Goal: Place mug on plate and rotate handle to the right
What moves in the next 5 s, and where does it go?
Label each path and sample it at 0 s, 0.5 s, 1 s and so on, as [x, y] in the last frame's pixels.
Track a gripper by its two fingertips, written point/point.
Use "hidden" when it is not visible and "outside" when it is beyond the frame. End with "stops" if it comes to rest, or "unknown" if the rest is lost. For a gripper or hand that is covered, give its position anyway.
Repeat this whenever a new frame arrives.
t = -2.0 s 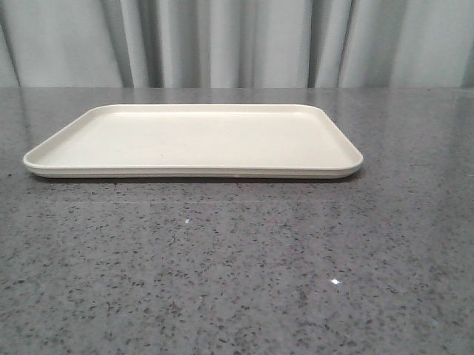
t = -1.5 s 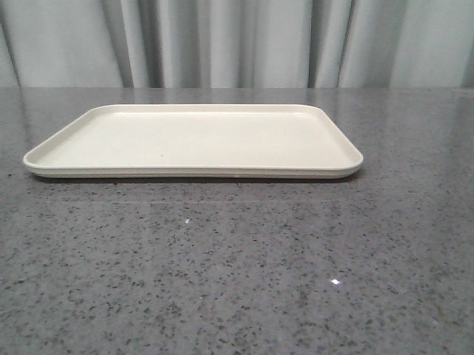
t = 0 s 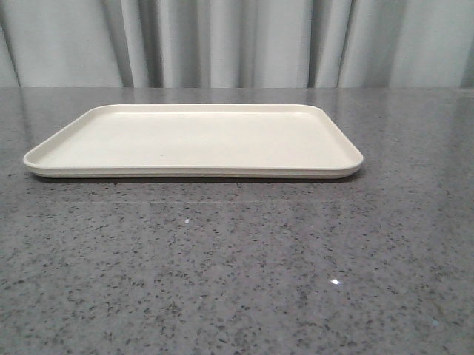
white smiley mug with black handle: hidden hidden hidden hidden hidden hidden hidden [144, 9] [163, 40] [175, 71] [187, 90]
left gripper: outside outside outside outside outside outside outside outside [129, 22]/[139, 24] [136, 53]/[146, 55] [148, 73]/[159, 75]

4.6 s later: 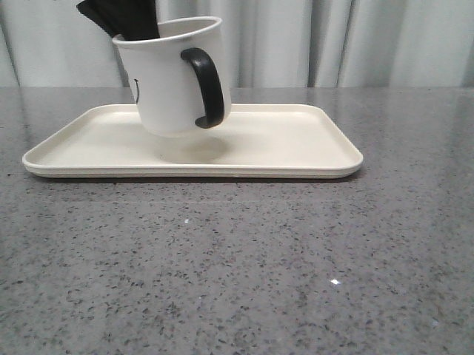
white smiley mug with black handle: [177, 77] [190, 93] [191, 99] [191, 108] [193, 109] [195, 110] stops
left gripper: [138, 61]/[148, 63] [151, 76]/[162, 78] [153, 84]/[164, 86] [154, 93]/[165, 95] [152, 94]/[168, 95] [150, 95]/[170, 95] outside outside outside outside outside

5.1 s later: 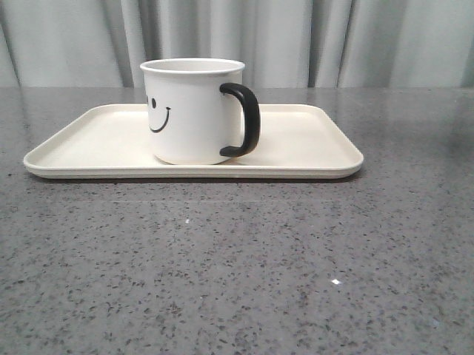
white smiley mug with black handle: [197, 111] [197, 111] [197, 111] [197, 111] [198, 109] [201, 98] [204, 87] [206, 77] [208, 73] [209, 68] [209, 73]
right gripper: outside outside outside [210, 26]/[234, 28] [208, 57]/[232, 57] [210, 55]/[230, 55] [212, 53]/[227, 53] [212, 50]/[223, 50] [204, 44]/[214, 43] [195, 38]/[205, 36] [189, 43]/[199, 40]

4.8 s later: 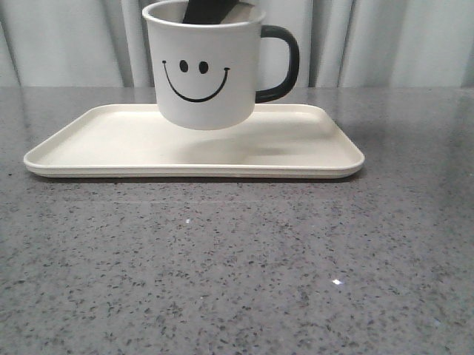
white smiley mug with black handle: [210, 65] [207, 84] [205, 99] [204, 104] [203, 106] [203, 106] [200, 111] stops
right gripper: [190, 34]/[200, 32] [187, 56]/[197, 53] [185, 72]/[196, 70] [185, 78]/[195, 75] [184, 79]/[195, 76] [184, 80]/[196, 77] [182, 71]/[195, 65] [174, 37]/[188, 30] outside outside outside

